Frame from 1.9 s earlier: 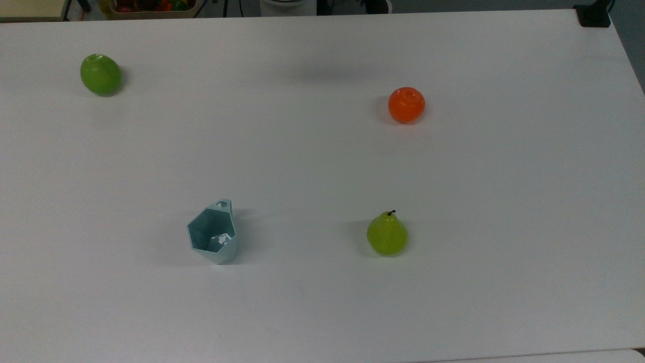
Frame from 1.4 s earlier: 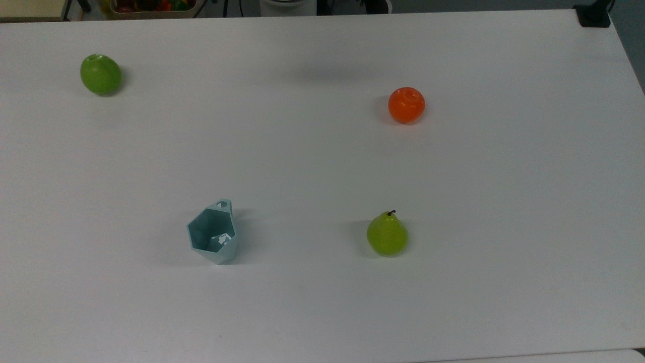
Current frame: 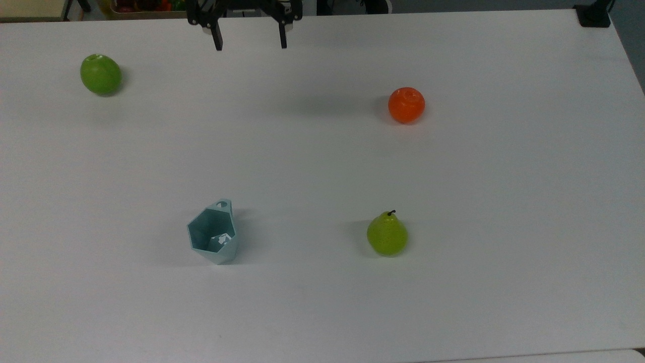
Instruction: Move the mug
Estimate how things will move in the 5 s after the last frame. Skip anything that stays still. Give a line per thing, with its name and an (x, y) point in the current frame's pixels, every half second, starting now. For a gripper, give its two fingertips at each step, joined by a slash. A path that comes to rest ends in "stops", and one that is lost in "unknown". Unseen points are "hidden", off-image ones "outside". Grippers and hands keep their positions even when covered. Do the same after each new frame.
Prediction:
light blue hexagonal mug: (214, 234) (214, 234) (214, 234) (214, 234) (214, 234) (214, 234) (213, 234) (212, 237) (210, 243) (203, 242) (188, 222)
gripper: (222, 48)/(280, 46) (217, 116)/(272, 117) (207, 161)/(252, 167) (207, 179)/(248, 185) (209, 195)/(248, 201) (206, 208)/(245, 215) (207, 217)/(239, 223) (215, 222)/(231, 225) (215, 223)/(227, 225) (209, 223)/(221, 226) (198, 204)/(210, 207)

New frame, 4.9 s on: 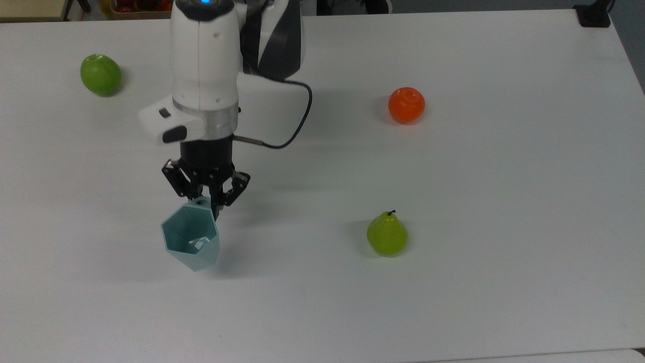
light blue hexagonal mug: (192, 235) (192, 149) (218, 84) (247, 59) (262, 75) (261, 89) (252, 95) stops
gripper: (200, 214)/(213, 217) (195, 124)/(209, 127) (223, 45)/(237, 46) (249, 36)/(261, 35) (258, 58)/(269, 58) (254, 75)/(264, 74) (246, 81)/(256, 80) (246, 82)/(256, 82) (246, 82)/(256, 82) (240, 83)/(267, 82) (231, 72)/(271, 71)

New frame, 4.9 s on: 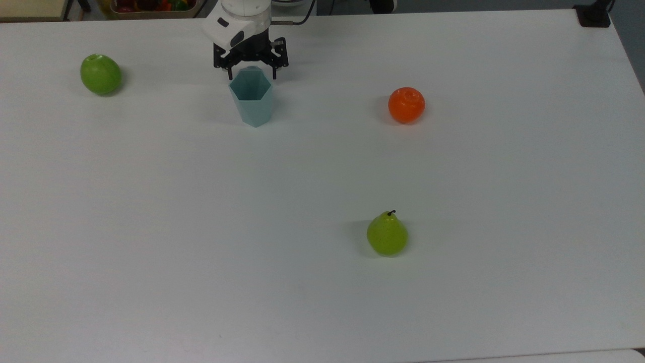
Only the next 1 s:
gripper: (233, 77)/(272, 76) (217, 25)/(265, 27) outside

